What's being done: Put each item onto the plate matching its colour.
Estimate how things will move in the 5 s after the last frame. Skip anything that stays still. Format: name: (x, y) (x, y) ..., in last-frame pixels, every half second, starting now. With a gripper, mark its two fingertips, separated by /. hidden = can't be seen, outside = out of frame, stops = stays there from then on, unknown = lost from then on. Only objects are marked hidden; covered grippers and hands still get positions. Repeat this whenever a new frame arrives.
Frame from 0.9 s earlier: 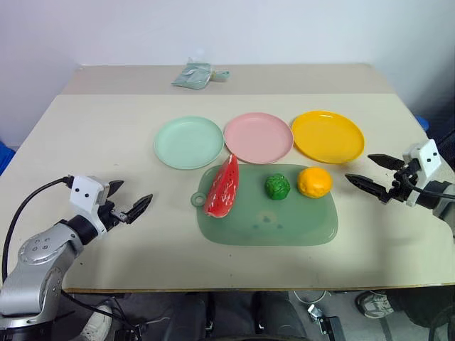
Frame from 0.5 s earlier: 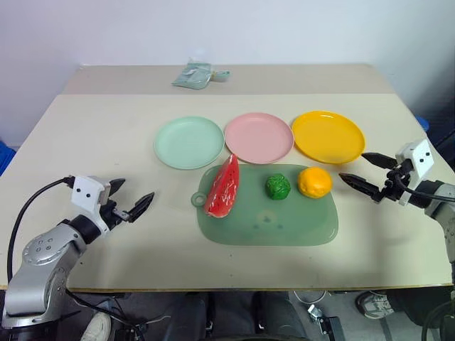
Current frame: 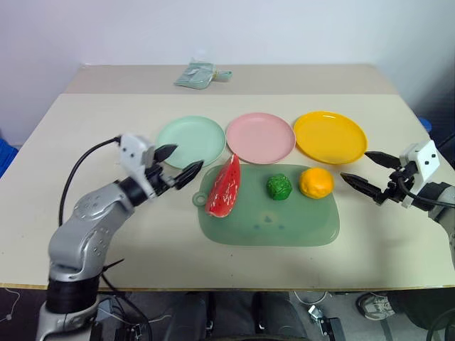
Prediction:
red watermelon slice: (223, 188) (227, 188) (226, 185) (224, 182) (226, 183) (234, 182) (245, 139) (252, 139) (260, 139) (269, 139) (272, 139)
left gripper: (178, 146)/(204, 161) (215, 169)/(240, 183) (221, 145)/(246, 157) (227, 122)/(251, 131) (218, 129)/(245, 145) (229, 171)/(244, 181) (233, 133)/(247, 139) (219, 127)/(236, 138) (204, 122)/(225, 138) (214, 142)/(233, 165) (265, 165)/(276, 196)
right gripper: (364, 153)/(341, 174) (306, 168)/(293, 202) (300, 169)/(286, 201) (295, 169)/(280, 200) (294, 173)/(279, 204) (290, 175)/(276, 207) (293, 170)/(277, 202) (294, 170)/(278, 200) (295, 170)/(278, 199) (294, 170)/(277, 198) (333, 174)/(313, 201)

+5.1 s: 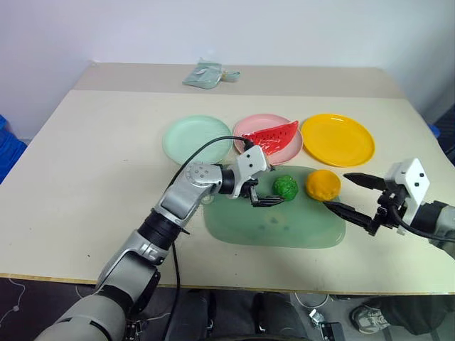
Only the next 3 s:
round green vegetable: (286, 188) (291, 187) (251, 169) (210, 151) (184, 141) stops
yellow-orange citrus fruit: (323, 185) (323, 185) (322, 185) (321, 184) (320, 184) (323, 175) (333, 141)
left gripper: (275, 168)/(285, 200) (278, 178)/(286, 195) (238, 159)/(252, 174) (198, 140)/(219, 153) (190, 148)/(212, 168) (227, 176)/(243, 207) (230, 178)/(247, 207)
right gripper: (343, 175)/(323, 202) (350, 175)/(328, 202) (345, 175)/(323, 199) (340, 174)/(318, 196) (329, 171)/(307, 191) (328, 163)/(308, 178) (334, 134)/(318, 141)

